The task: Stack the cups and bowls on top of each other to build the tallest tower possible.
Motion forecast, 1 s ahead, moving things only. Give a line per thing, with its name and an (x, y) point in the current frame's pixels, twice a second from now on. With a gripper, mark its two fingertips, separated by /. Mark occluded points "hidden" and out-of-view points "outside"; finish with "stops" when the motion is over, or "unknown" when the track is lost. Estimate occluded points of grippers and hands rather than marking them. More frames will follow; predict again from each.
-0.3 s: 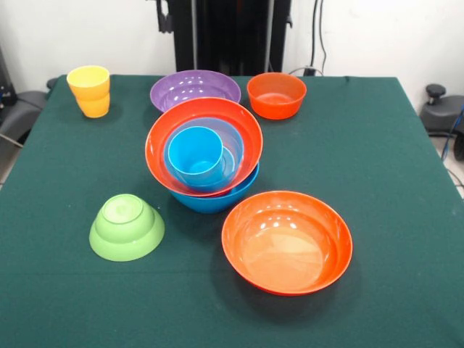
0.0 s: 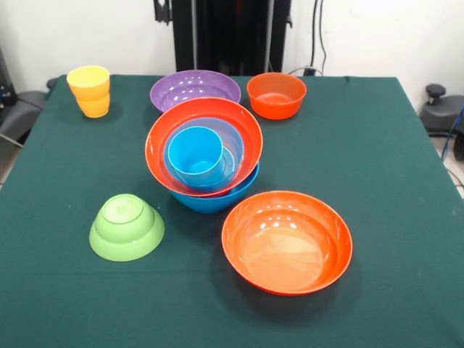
gripper: (165, 16)/(165, 16) outside outside

